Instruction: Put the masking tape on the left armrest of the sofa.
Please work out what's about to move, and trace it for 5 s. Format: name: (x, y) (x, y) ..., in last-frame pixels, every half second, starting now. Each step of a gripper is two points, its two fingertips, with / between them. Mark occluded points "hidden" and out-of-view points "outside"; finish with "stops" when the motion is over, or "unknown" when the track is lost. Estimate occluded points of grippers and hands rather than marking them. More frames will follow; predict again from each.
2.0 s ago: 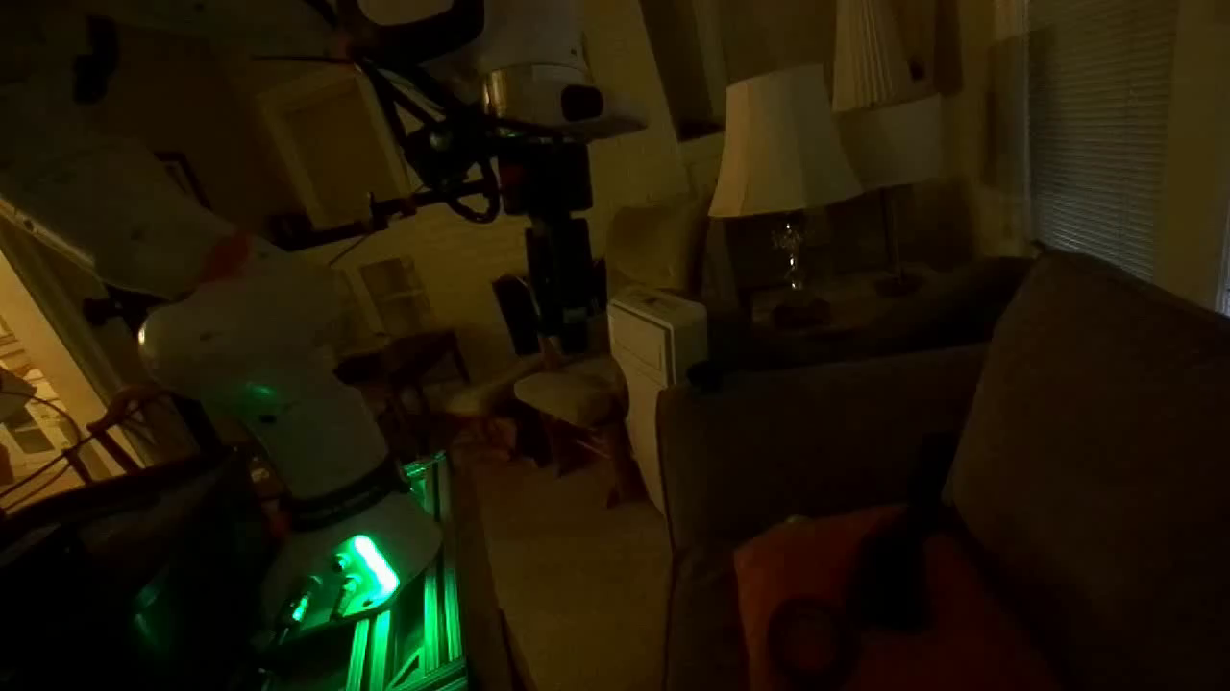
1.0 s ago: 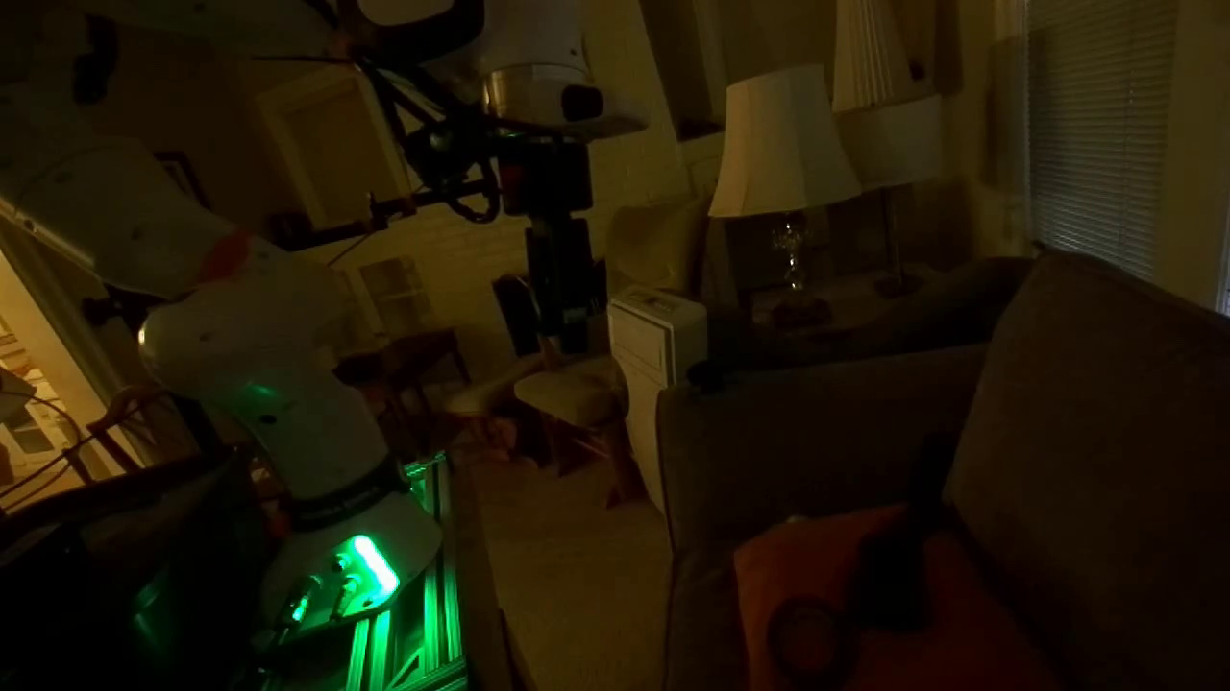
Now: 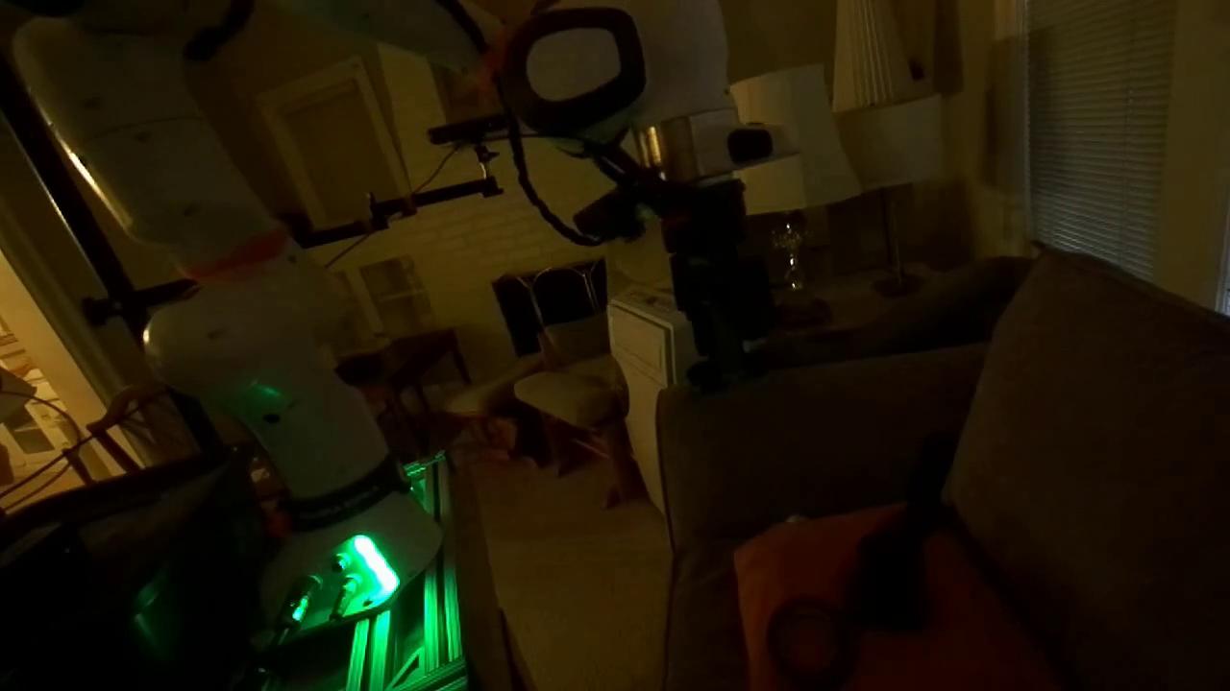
gripper: (755, 378)/(711, 358) (828, 457)/(780, 424) (837, 488)/(789, 450) (813, 556)/(771, 508) (834, 635)/(796, 579) outside/(799, 639) outside/(822, 665) outside/(819, 651) outside/(817, 668) (824, 685)/(819, 676) (815, 684)/(804, 669)

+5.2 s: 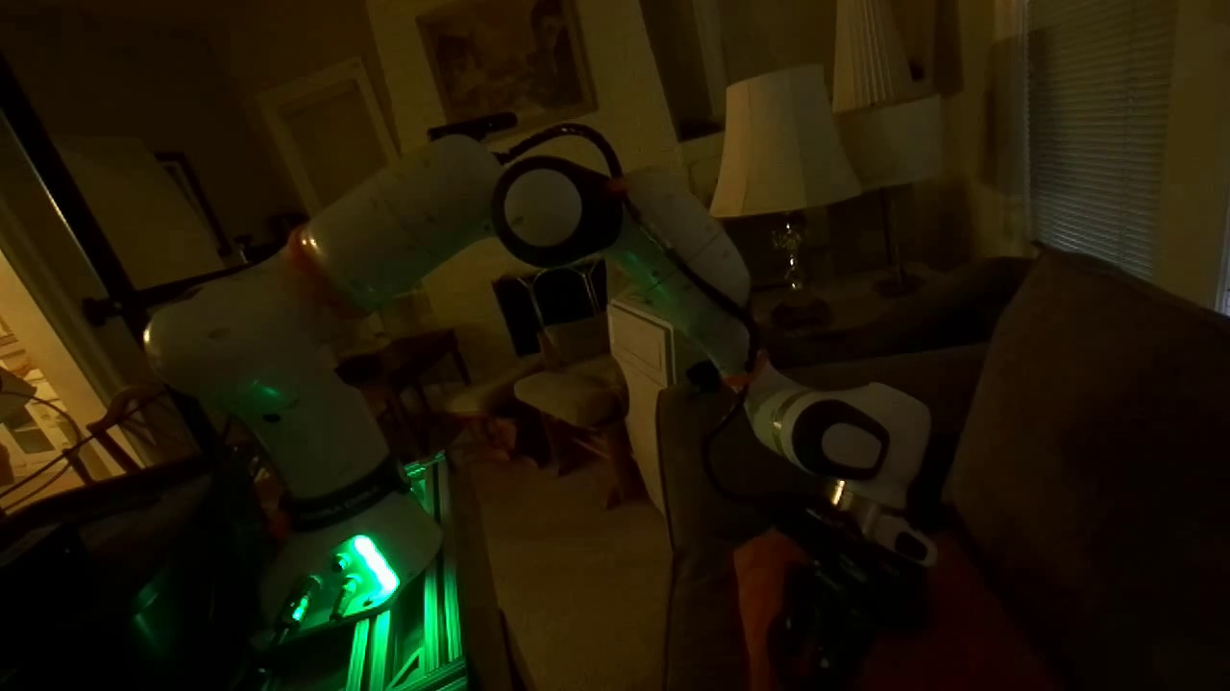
masking tape roll: (809, 641) (809, 641) (809, 641) (809, 641) (811, 646) (812, 651) (809, 653) (792, 648) (780, 629) (778, 568) (778, 484)
gripper: (815, 684)/(792, 658) (824, 684)/(775, 633) (835, 687)/(781, 636) outside/(805, 647) outside/(801, 655) outside/(820, 678) outside/(834, 689) outside (793, 689)/(783, 677) (791, 617)/(780, 608) (812, 502)/(800, 498)

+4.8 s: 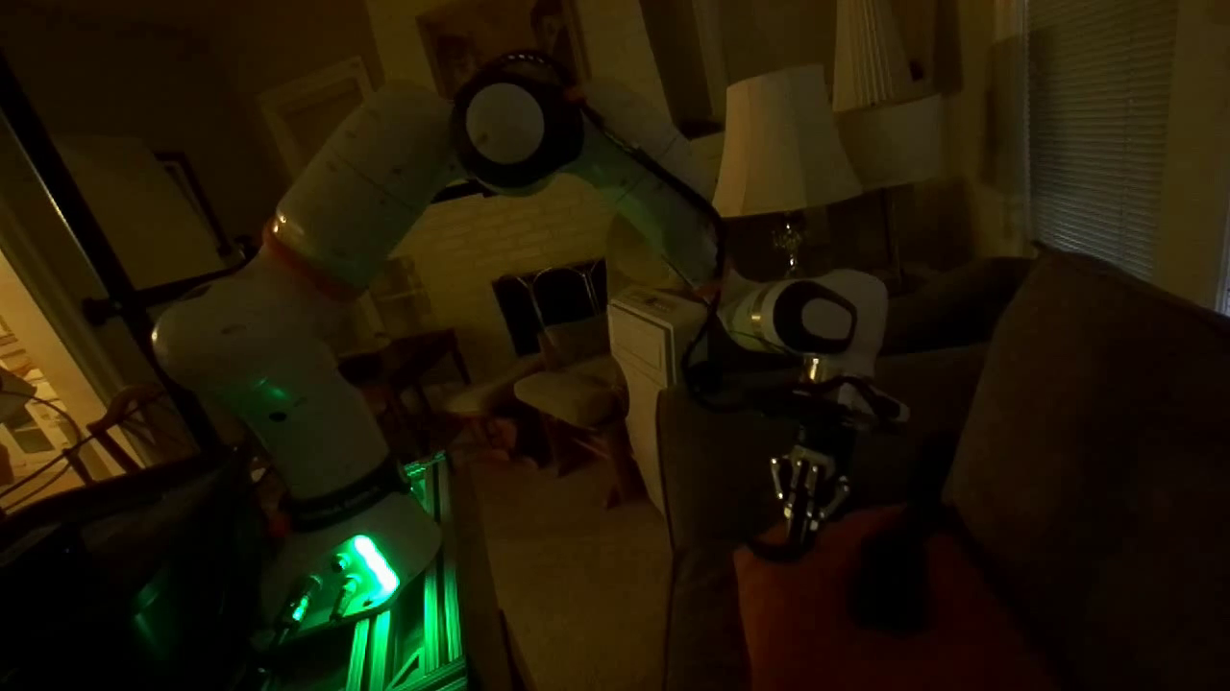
masking tape roll: (776, 532) (780, 419) (778, 405) (804, 368) (790, 348) (775, 339) (770, 339) (760, 343) (754, 348) (764, 351) (772, 351)
gripper: (806, 551)/(795, 545) (809, 427)/(799, 424) (808, 417)/(798, 414) (839, 379)/(827, 378) (830, 337)/(819, 339) (813, 330)/(803, 332) (816, 330)/(805, 332) (795, 332)/(785, 334) (785, 339)/(776, 341) (793, 341)/(783, 345) (805, 336)/(796, 340)

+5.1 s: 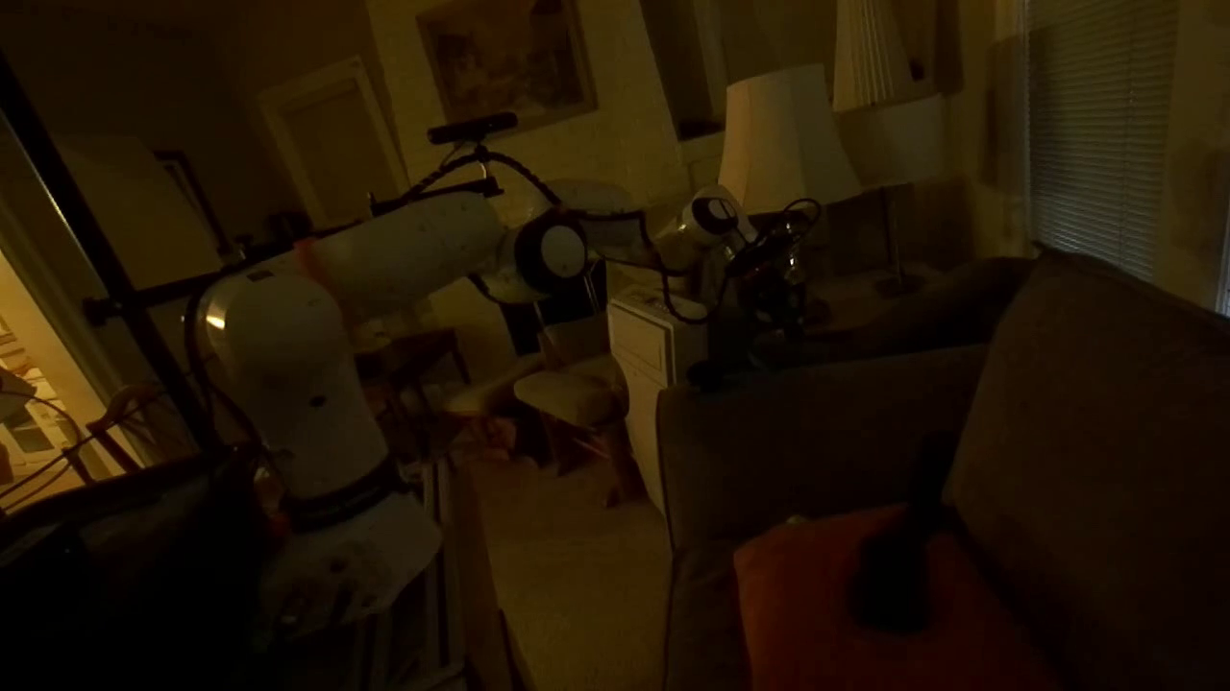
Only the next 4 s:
masking tape roll: (773, 351) (772, 354) (771, 361) (769, 363) (768, 368) (767, 375) stops
gripper: (805, 335)/(796, 340) (807, 335)/(798, 341) (797, 345)/(790, 351) (796, 339)/(790, 345) (792, 342)/(787, 348) (788, 350)/(784, 356) (787, 358)/(783, 363) (791, 349)/(776, 368) (783, 316)/(759, 340)

